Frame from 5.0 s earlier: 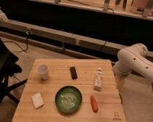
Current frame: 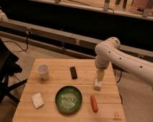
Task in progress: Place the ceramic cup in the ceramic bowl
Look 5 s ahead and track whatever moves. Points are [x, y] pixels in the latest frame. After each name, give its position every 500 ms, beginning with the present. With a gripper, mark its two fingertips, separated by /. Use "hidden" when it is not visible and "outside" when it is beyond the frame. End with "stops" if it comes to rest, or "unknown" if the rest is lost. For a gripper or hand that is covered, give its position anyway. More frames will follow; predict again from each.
robot's right gripper: [100, 80]/[97, 64] [97, 79]/[94, 64] [94, 78]/[92, 63] [91, 78]/[89, 63] [89, 77]/[87, 62] [87, 77]/[85, 62] [84, 76]/[82, 61] [82, 75]/[80, 60] [79, 74]/[77, 59] [76, 73]/[75, 59] [73, 72]/[72, 58]

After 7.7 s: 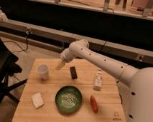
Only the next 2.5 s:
robot's right gripper: [57, 68]/[62, 55] [55, 68]/[61, 55] [51, 69]/[54, 56] [46, 71]/[46, 57] [44, 75]/[42, 61] [43, 79]/[41, 65]

